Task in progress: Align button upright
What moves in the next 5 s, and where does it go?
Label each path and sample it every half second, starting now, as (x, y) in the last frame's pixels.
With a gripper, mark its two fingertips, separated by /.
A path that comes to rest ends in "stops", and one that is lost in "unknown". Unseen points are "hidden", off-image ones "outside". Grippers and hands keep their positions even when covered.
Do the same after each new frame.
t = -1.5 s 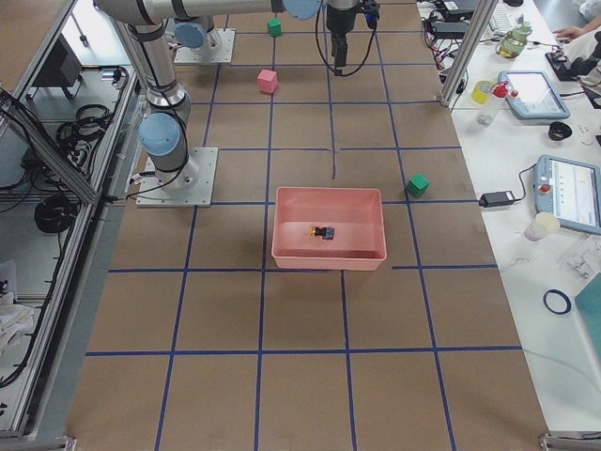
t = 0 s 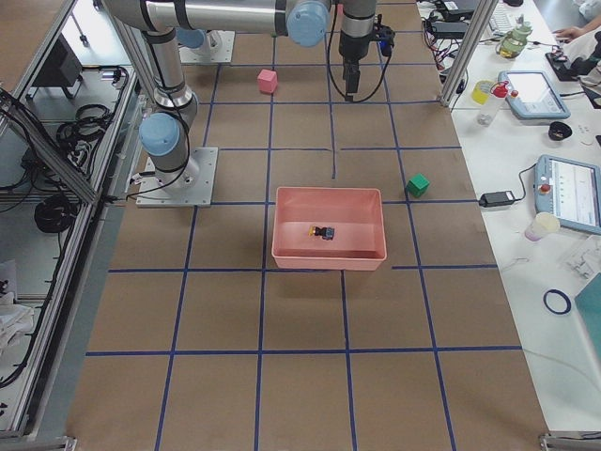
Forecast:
robot's right gripper: (346, 79)/(348, 99) (358, 128)/(359, 150) (350, 181)/(352, 205) (341, 202)/(341, 225) (339, 207)/(339, 231) (341, 212)/(341, 236) (340, 217)/(339, 240) stops

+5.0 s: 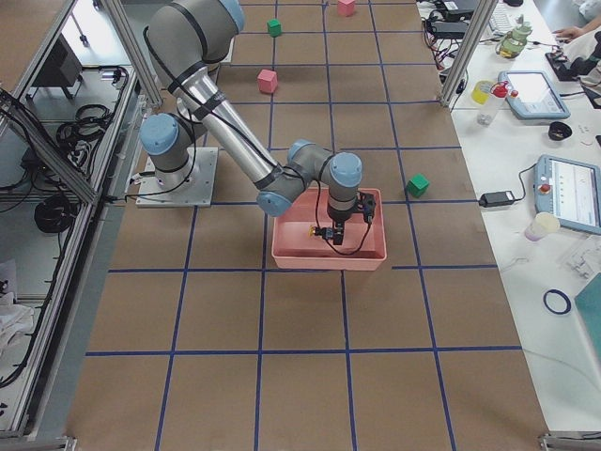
black push button with yellow cap: (322, 232) (322, 232) (322, 232) (322, 231) (321, 229) (323, 223) (326, 210) (331, 181) (333, 116) (332, 88) (328, 87)
robot's right gripper: (337, 220)/(336, 243) (334, 217)/(333, 241) (332, 216)/(331, 239) (331, 217)/(330, 238) (330, 224)/(329, 234) (331, 223)/(331, 233) (335, 202)/(336, 212) (351, 154)/(353, 163) (348, 98)/(349, 107) (341, 79)/(340, 87) (337, 76)/(336, 84)

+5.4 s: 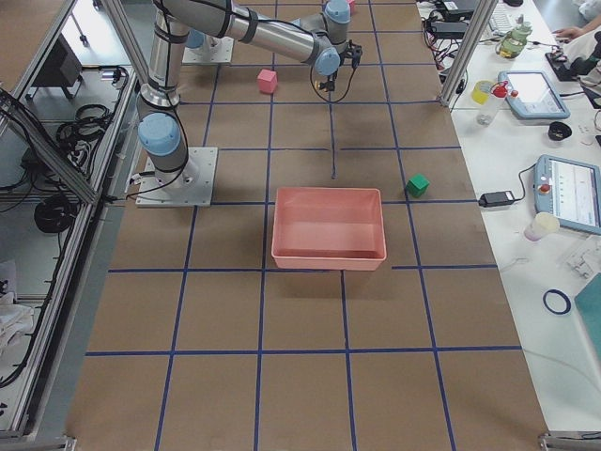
black push button with yellow cap: (324, 86) (322, 89) (319, 92) (317, 95) stops
robot's left gripper: outside outside outside outside outside/(321, 4) (320, 7)/(321, 19) (312, 34)/(314, 46) (306, 61)/(308, 73) (308, 80)/(308, 93) (311, 91)/(311, 104) (311, 98)/(311, 105)
robot's right gripper: (332, 84)/(330, 91) (330, 87)/(329, 95) (326, 91)/(325, 98) (324, 92)/(323, 99) (325, 83)/(323, 99) (342, 72)/(340, 90) (341, 67)/(342, 86) (328, 49)/(328, 67) (328, 47)/(328, 65) (330, 52)/(329, 70) (327, 55)/(327, 73)

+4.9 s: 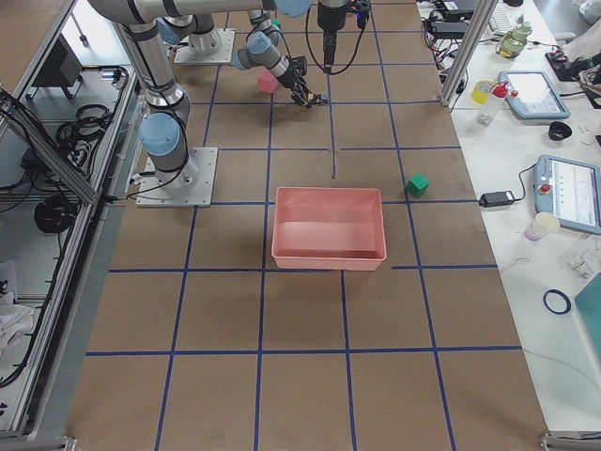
black push button with yellow cap: (317, 99) (317, 99) (325, 93) (334, 87) (337, 85) (334, 87) (332, 90) (330, 93) stops
robot's left gripper: (311, 96)/(311, 106) (312, 97)/(312, 104) (322, 93)/(322, 99) (332, 83)/(333, 89) (324, 84)/(329, 88) (324, 88)/(332, 90) (325, 87)/(334, 89) (325, 93)/(334, 95) (327, 80)/(347, 84) (336, 42)/(355, 47) (331, 1)/(340, 9)

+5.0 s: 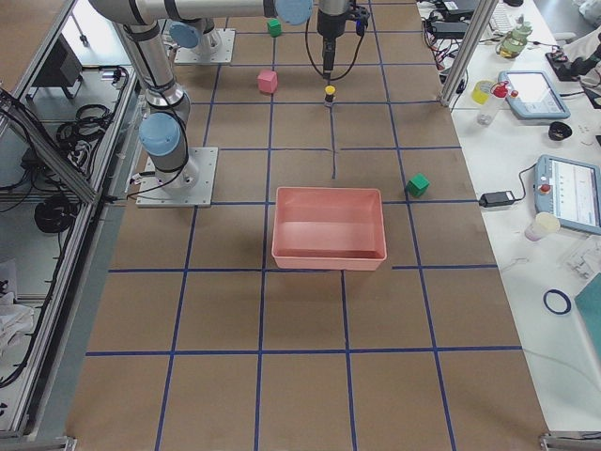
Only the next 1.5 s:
robot's left gripper: outside/(339, 6) outside stops

